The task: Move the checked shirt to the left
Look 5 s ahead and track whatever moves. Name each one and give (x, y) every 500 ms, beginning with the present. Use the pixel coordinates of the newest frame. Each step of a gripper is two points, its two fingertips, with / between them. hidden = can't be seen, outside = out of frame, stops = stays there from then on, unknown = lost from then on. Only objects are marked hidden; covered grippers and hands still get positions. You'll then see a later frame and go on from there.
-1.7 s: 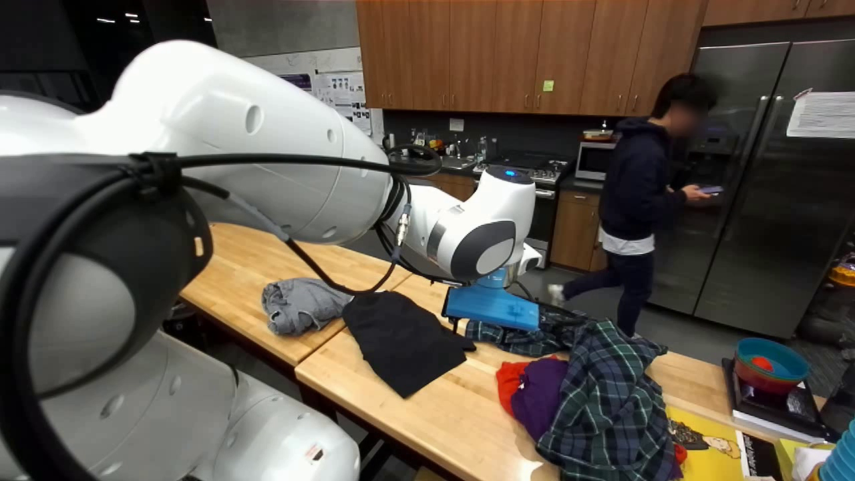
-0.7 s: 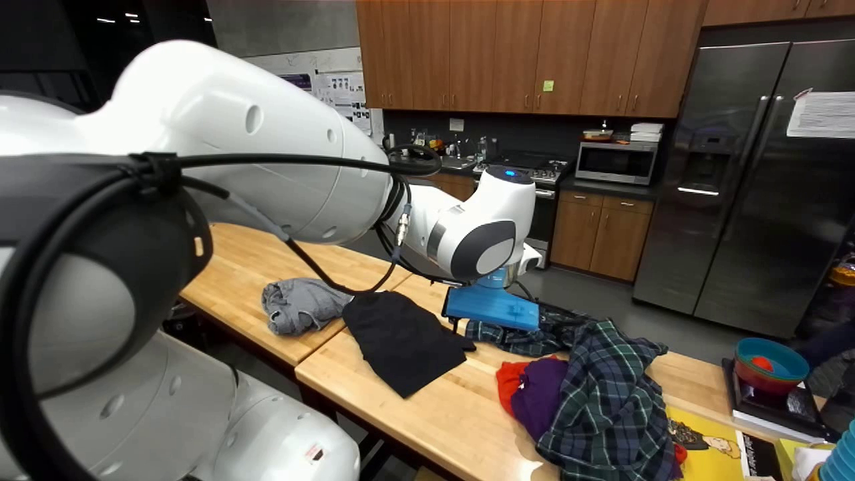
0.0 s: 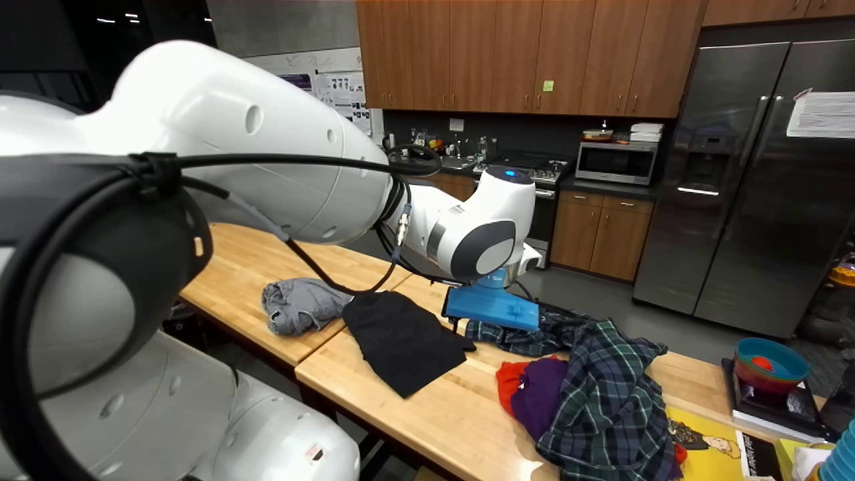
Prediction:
gripper: (501, 342)/(458, 333) (501, 342)/(458, 333) (501, 342)/(458, 333) (501, 342)/(458, 333) (504, 341)/(460, 332) (528, 294)/(483, 293) (552, 252)/(510, 257) (568, 263)/(531, 266) (566, 278)/(533, 278) (529, 298)/(499, 298) (529, 297)/(498, 298)

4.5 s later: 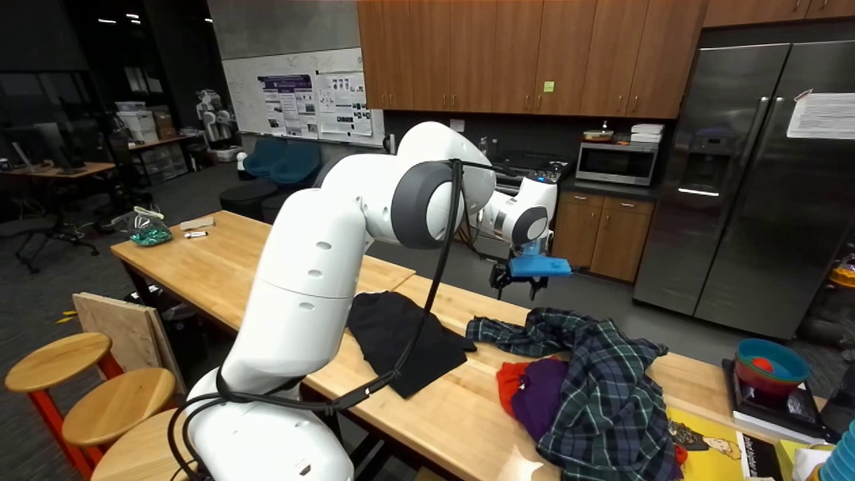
dark green checked shirt: (596, 387) (596, 387) (596, 387) (596, 387) (596, 387) (596, 387) (597, 391) (596, 391) (584, 375) (549, 337) (483, 310)
gripper: (531, 297)/(500, 297) (529, 297)/(498, 298) (528, 299)/(497, 299) (547, 316)/(513, 317) (573, 350)/(533, 348) (592, 385)/(553, 371) (603, 384)/(579, 374) (581, 365)/(580, 365) (572, 341)/(571, 341) (526, 274)/(525, 274) (442, 256)/(441, 257)

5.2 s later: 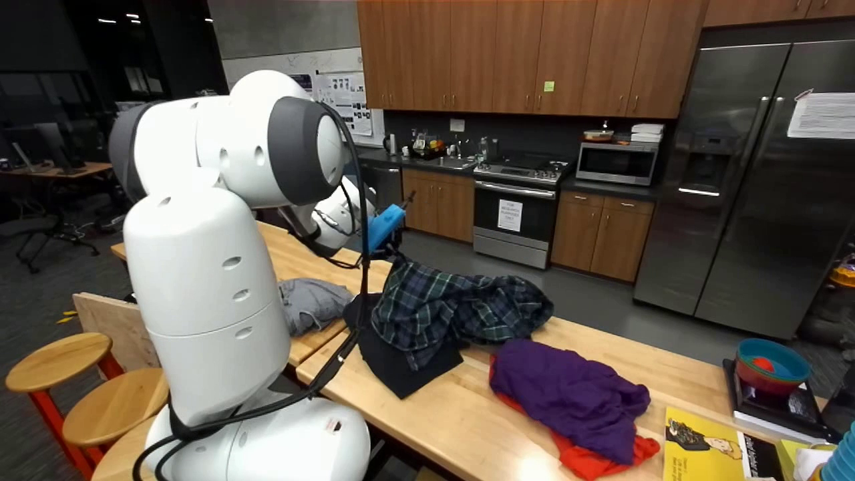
dark green checked shirt: (452, 306) (374, 291) (353, 275) (349, 267) (347, 275) stops
gripper: (405, 257)/(405, 257) (331, 243)/(330, 244) (306, 211)/(306, 212) (309, 204)/(309, 204) (290, 237)/(289, 240) (311, 215)/(306, 230) (366, 212)/(348, 230) (420, 240)/(396, 251) (449, 248)/(426, 262) stops

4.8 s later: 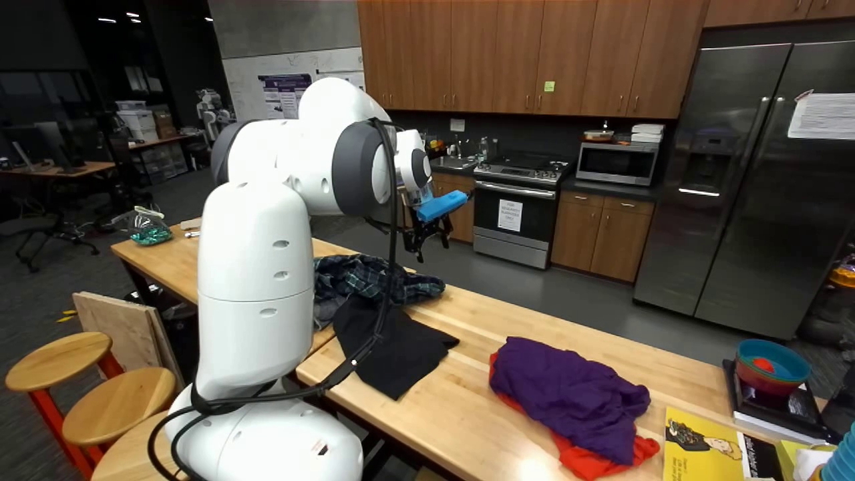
gripper: (446, 248)/(423, 262) (446, 248)/(423, 262) (446, 248)/(423, 262) (445, 250)/(422, 263) (437, 236)/(415, 250) (424, 245)/(404, 258) (417, 257)/(401, 270) (416, 272)/(402, 283) (425, 278)/(412, 291) (426, 285)/(415, 295) (424, 286)/(421, 289)

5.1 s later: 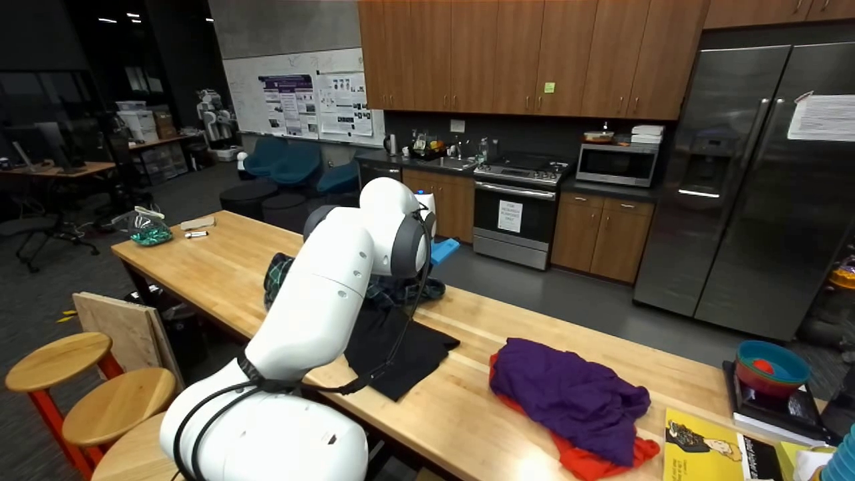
dark green checked shirt: (347, 281) (349, 279) (352, 271) (348, 264) (340, 263) (334, 264) (327, 264) (325, 269) (327, 276) stops
gripper: (424, 286)/(422, 288) (425, 277)/(425, 277) (416, 230)/(416, 231) (381, 197)/(381, 198) (346, 182)/(346, 182) (309, 184)/(309, 184) (291, 189)/(291, 190) (272, 187)/(273, 191) (291, 173)/(292, 186) (338, 165)/(332, 180) (368, 180)/(359, 193)

